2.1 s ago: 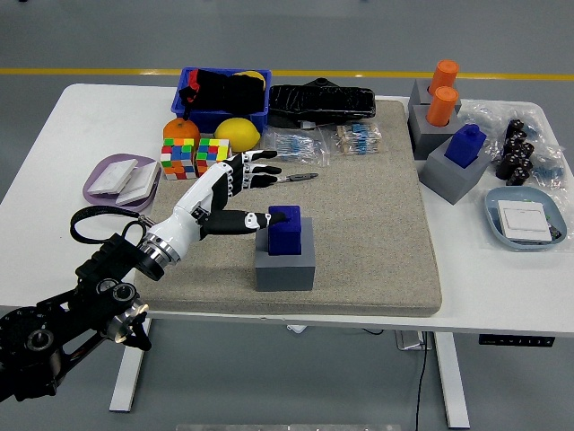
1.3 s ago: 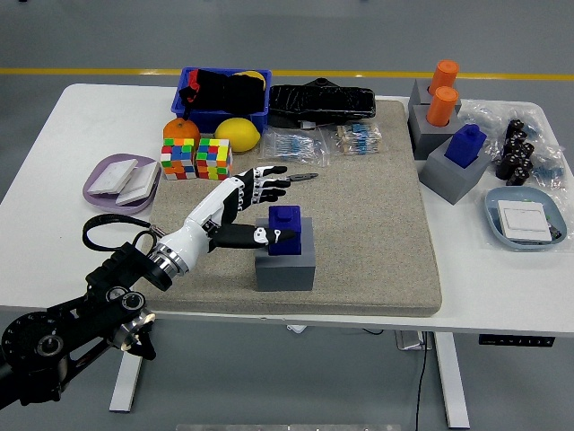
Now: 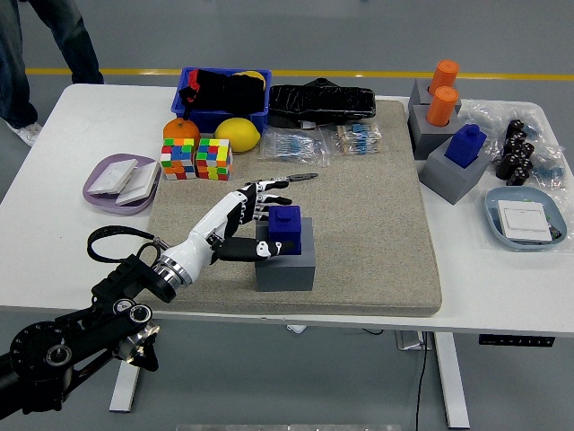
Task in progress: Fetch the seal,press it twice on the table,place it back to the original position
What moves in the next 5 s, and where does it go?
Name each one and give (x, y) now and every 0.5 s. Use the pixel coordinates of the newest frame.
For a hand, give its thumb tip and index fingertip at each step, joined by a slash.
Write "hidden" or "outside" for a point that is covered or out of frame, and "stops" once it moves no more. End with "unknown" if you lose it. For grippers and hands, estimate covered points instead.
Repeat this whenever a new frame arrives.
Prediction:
blue square seal: (284, 232) (284, 231) (286, 228) (283, 210) (237, 178) (214, 193) (197, 201) (190, 211) (188, 223) (188, 230) (189, 235)
left hand (black and white robot hand): (295, 245)/(288, 184) (291, 239)/(284, 181) (293, 231)/(286, 177) (290, 214)/(283, 159) (244, 181)/(231, 127) (222, 194)/(206, 147) (205, 201)/(186, 158) (197, 210)/(178, 169) (196, 221)/(178, 182) (195, 230)/(178, 191) (196, 236)/(180, 197)

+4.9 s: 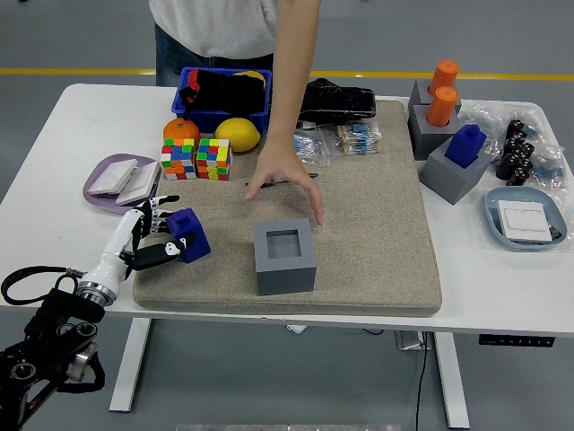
blue square seal: (188, 235) (194, 233) (196, 225) (218, 198) (251, 189) (281, 199) (291, 209) (288, 213) (285, 216) (287, 218) (292, 220)
gray seal holder with square socket: (284, 257) (284, 255) (285, 245) stops
left hand (black and white robot hand): (195, 236)/(178, 198) (200, 237)/(185, 197) (203, 231)/(187, 190) (224, 205)/(209, 160) (257, 199)/(246, 147) (287, 210)/(282, 156) (297, 219)/(295, 166) (294, 222)/(293, 171) (291, 225)/(291, 174) (293, 228)/(294, 176) (296, 229)/(299, 178)
hand (human hand) on the right: (248, 198)/(321, 223) (250, 241)/(316, 244) (254, 230)/(317, 239) (288, 161)/(335, 181) (303, 68)/(326, 79) outside outside outside outside outside outside

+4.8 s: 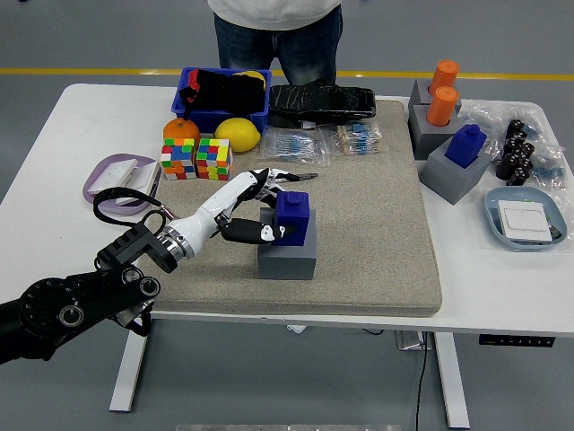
left hand (black and white robot hand): (296, 229)/(299, 178) (297, 230)/(300, 179) (295, 231)/(298, 179) (294, 233)/(296, 178) (291, 212)/(289, 150) (267, 180)/(258, 114) (168, 147)/(144, 94) (100, 149)/(65, 104) (79, 145)/(39, 101) (62, 132)/(19, 88) (61, 135)/(19, 91)

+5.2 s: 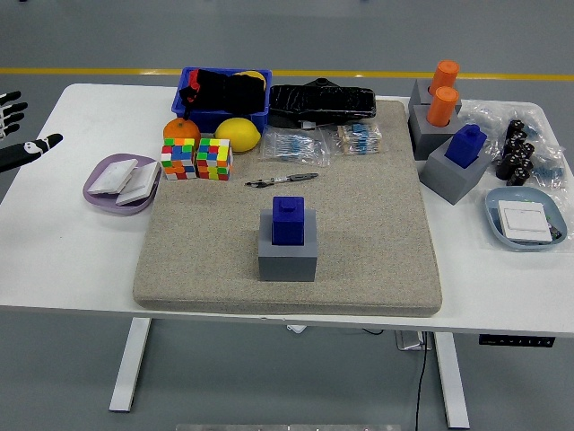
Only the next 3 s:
left hand (black and white robot hand): (62, 137)/(21, 94) (62, 138)/(22, 96) (66, 142)/(27, 100) (72, 145)/(33, 103) (73, 146)/(33, 105) (75, 146)/(36, 105) (76, 146)/(39, 105)

